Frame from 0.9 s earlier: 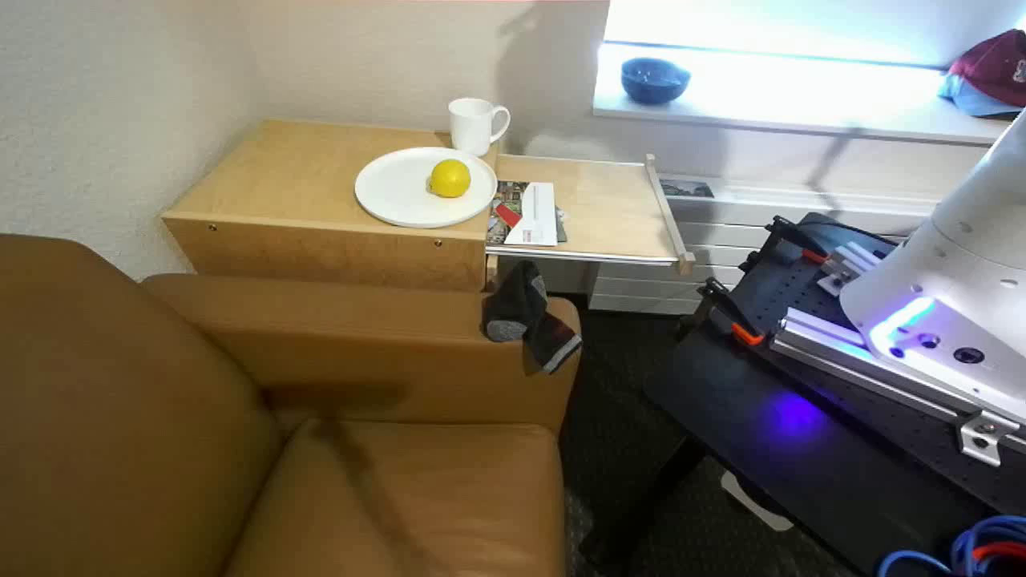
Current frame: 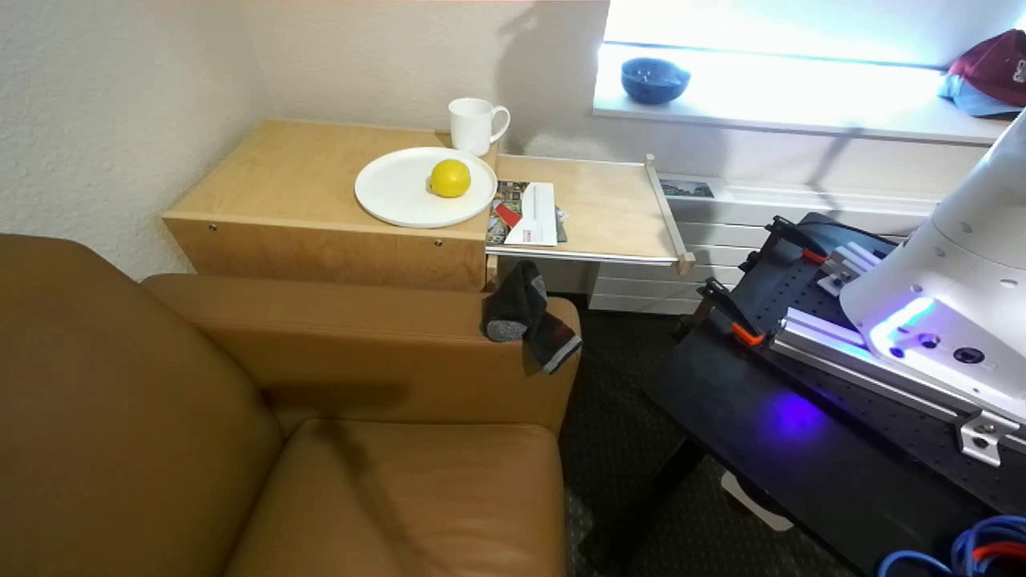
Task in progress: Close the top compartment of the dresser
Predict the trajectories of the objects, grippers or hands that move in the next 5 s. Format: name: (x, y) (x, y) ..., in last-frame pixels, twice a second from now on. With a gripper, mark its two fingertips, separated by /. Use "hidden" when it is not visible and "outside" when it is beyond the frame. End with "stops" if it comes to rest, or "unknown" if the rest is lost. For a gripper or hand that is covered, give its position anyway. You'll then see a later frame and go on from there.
light wooden drawer: (580, 210) (580, 210) (580, 210) (580, 210) (580, 210) (580, 210) (580, 210) (577, 210) (548, 209) (491, 205) (458, 204)
black two-finger gripper: outside (721, 16)/(773, 13) (766, 130)/(822, 128) (764, 142)/(822, 138) (728, 196)/(786, 194) (707, 198)/(759, 201) (686, 200)/(732, 209) (671, 203)/(712, 216) (640, 204)/(679, 219) (578, 210)/(624, 221) (560, 211)/(612, 216)

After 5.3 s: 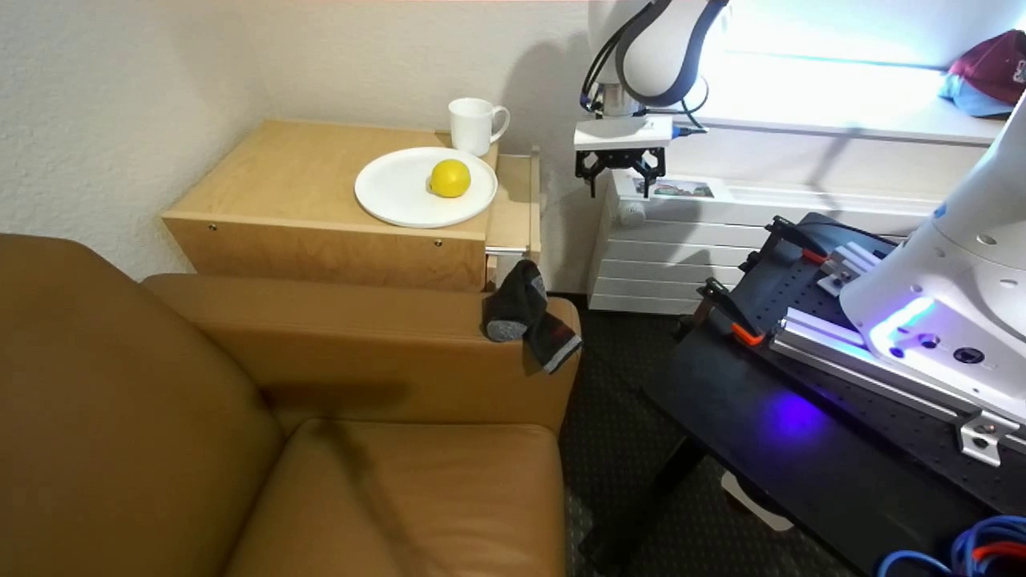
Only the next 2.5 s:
light wooden drawer: (449, 204) (449, 204) (449, 204) (449, 204) (437, 203) (418, 202)
black two-finger gripper: (593, 196)/(646, 196) (578, 207)/(628, 210) (563, 218)/(610, 224) (553, 221)/(595, 233) (548, 216)/(585, 232) (546, 209)/(577, 228)

